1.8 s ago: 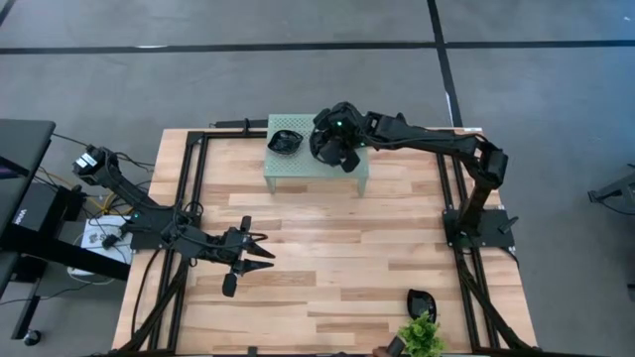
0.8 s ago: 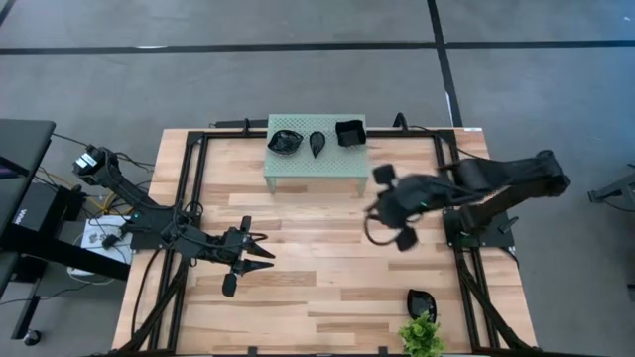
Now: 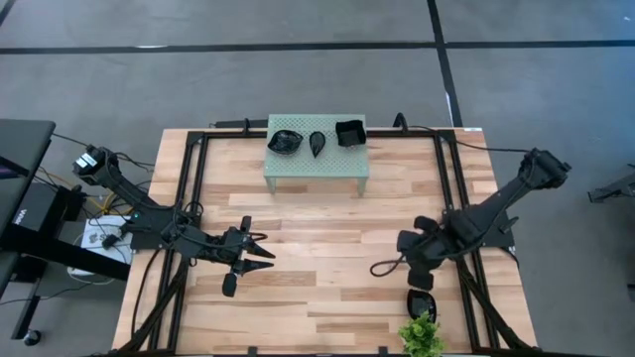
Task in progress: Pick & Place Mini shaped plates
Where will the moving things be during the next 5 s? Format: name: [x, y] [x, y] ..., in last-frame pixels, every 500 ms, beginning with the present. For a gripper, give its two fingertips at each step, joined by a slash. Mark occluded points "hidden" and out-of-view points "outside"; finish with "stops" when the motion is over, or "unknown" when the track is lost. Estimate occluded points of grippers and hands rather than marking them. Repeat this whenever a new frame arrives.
black leaf-shaped mini plate: [422, 306] [422, 306] [418, 301] [413, 295] [410, 291] [409, 290] [407, 288] [397, 281] [385, 273] stops
robot's left gripper: [275, 258]/[274, 265] [275, 258]/[274, 265] [275, 258]/[274, 265] [275, 258]/[274, 265] [275, 258]/[274, 265] [275, 258]/[274, 265] [275, 258]/[274, 265] [275, 258]/[274, 265] [278, 250]/[277, 257] [304, 264]/[302, 271] [338, 272]/[335, 278]
robot's right gripper: [407, 261]/[407, 257] [414, 290]/[414, 286] [414, 296]/[414, 292] [408, 289]/[408, 285] [400, 275]/[400, 271] [400, 279]/[400, 269] [401, 278]/[400, 271] [385, 269]/[385, 268] [348, 244]/[348, 244] [388, 241]/[388, 237] [403, 255]/[403, 255]

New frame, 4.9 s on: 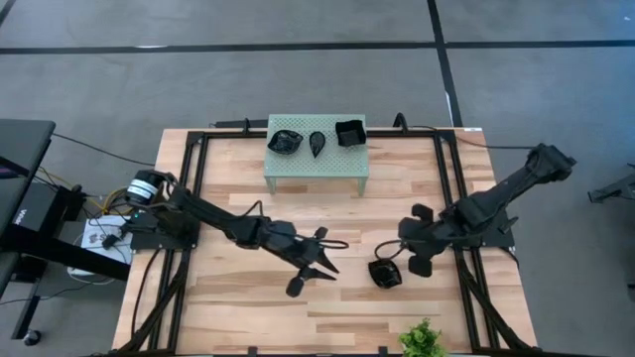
black leaf-shaped mini plate: [385, 273] [381, 272] [351, 260] [328, 251] [328, 251] [328, 251] [332, 252] [332, 251] [332, 251] [328, 248] [309, 205]
robot's left gripper: [338, 275]/[335, 281] [335, 273]/[333, 279] [335, 272]/[332, 278] [328, 271]/[326, 277] [324, 264]/[320, 275] [331, 263]/[329, 269] [330, 264]/[329, 270] [331, 259]/[329, 269] [329, 260]/[327, 269] [328, 265]/[328, 265] [310, 223]/[310, 224]
robot's right gripper: [400, 247]/[400, 247] [406, 277]/[406, 277] [370, 267]/[370, 267] [367, 268]/[367, 268] [379, 243]/[379, 243] [377, 227]/[377, 227] stops

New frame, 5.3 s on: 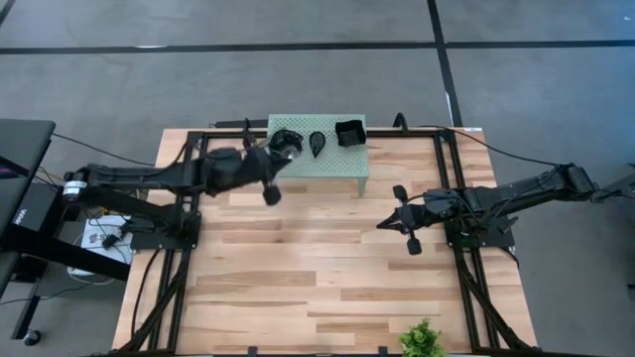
robot's left gripper: [292, 163]/[292, 163] [292, 142]/[292, 142] [293, 141]/[294, 142] [289, 137]/[295, 141] [303, 167]/[307, 173] [255, 185]/[257, 192] [234, 184]/[236, 190] [240, 195]/[241, 201] stops
robot's right gripper: [377, 227]/[377, 227] [377, 227]/[377, 227] [377, 227]/[377, 227] [377, 227]/[377, 227] [377, 226]/[377, 226] [387, 206]/[387, 206] [402, 201]/[402, 201] [400, 206]/[400, 206] stops

